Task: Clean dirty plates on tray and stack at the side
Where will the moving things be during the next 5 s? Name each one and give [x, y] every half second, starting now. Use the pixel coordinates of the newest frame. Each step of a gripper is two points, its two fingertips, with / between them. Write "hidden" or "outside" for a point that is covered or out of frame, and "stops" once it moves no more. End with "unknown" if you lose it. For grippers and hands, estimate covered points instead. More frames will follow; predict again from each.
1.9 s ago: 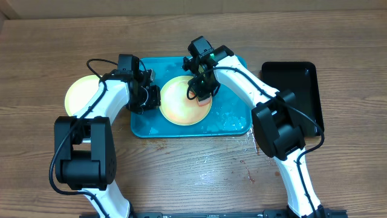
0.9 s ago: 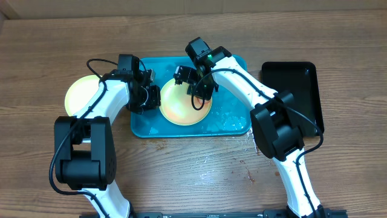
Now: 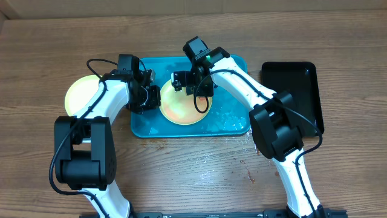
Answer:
yellow plate: [186, 100] [186, 99] [186, 100] [186, 101] [188, 104] [189, 107] [187, 103] [165, 86] [133, 85] [127, 77] [131, 67]
red and green sponge: [200, 91] [193, 88] [189, 83] [200, 76] [212, 72] [225, 69] [232, 67] stops
robot's left gripper: [159, 104]/[159, 104] [159, 104]/[159, 104] [159, 104]/[159, 104] [159, 104]/[159, 104] [161, 103]/[167, 103] [167, 105]/[167, 105] [165, 98]/[165, 98] [129, 81]/[129, 81] [94, 84]/[94, 84] [100, 72]/[100, 72] [108, 66]/[108, 66]
robot's right gripper: [198, 90]/[198, 90] [192, 87]/[192, 87] [189, 83]/[189, 83] [199, 67]/[199, 67] [226, 51]/[232, 49] [224, 55]/[232, 52] [235, 54]/[244, 51] [237, 60]/[242, 57] [235, 66]/[240, 64] [235, 67]/[240, 65] [232, 65]/[237, 62]

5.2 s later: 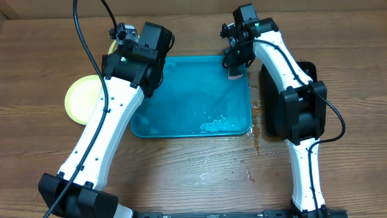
yellow plate: [131, 64] [130, 60] [131, 55] [143, 46] [152, 49] [159, 56] [162, 60] [157, 67] [115, 81] [74, 96] [86, 106]
red and green sponge: [235, 68] [235, 65] [240, 55] [263, 27] [274, 41] [303, 74] [298, 90] [295, 97] stops
robot's left gripper: [108, 66]/[108, 66] [108, 66]/[108, 66] [108, 59]/[108, 59] [125, 53]/[125, 53] [136, 57]/[136, 57] [140, 63]/[140, 63] [145, 68]/[145, 68] [137, 73]/[137, 73] [87, 93]/[87, 93] [54, 115]/[54, 115] [64, 129]/[70, 122]
robot's right gripper: [230, 65]/[236, 61] [233, 70]/[233, 70] [236, 48]/[236, 48] [263, 29]/[263, 29] [275, 46]/[275, 46] [305, 74]/[305, 74] [295, 89]/[302, 90] [284, 81]/[297, 83] [252, 75]/[275, 74] stops

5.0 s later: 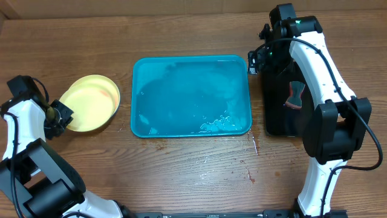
yellow plate: [86, 106] [87, 104] [88, 104] [88, 104] [89, 102] [91, 101] stops
robot's left gripper: [64, 128]/[69, 123] [57, 113]/[81, 93] [47, 124]/[71, 105] [57, 146]/[77, 127] [60, 150]/[80, 132] [61, 140]/[82, 121] [59, 104]/[88, 87] [76, 87]/[107, 75] stops
robot's right gripper: [250, 74]/[274, 72] [249, 74]/[275, 73] [252, 66]/[279, 64] [251, 66]/[279, 64] [251, 66]/[279, 64] [251, 67]/[279, 65] [255, 53]/[286, 49] [286, 52]/[326, 47] [294, 63]/[337, 57] [290, 52]/[332, 45] [282, 102]/[319, 95]

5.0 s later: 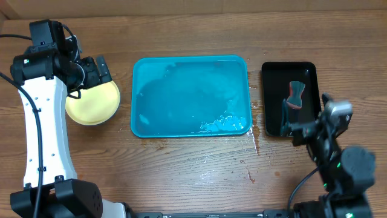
robot's left gripper: [76, 86]/[107, 74] [76, 86]/[107, 75] [76, 86]/[107, 75] [76, 86]/[107, 75] [77, 83]/[109, 72] [73, 81]/[112, 74] [105, 108]/[141, 114] [109, 124]/[143, 128] stops
robot's right gripper: [282, 102]/[319, 95] [271, 127]/[303, 121] [274, 125]/[306, 120] stops

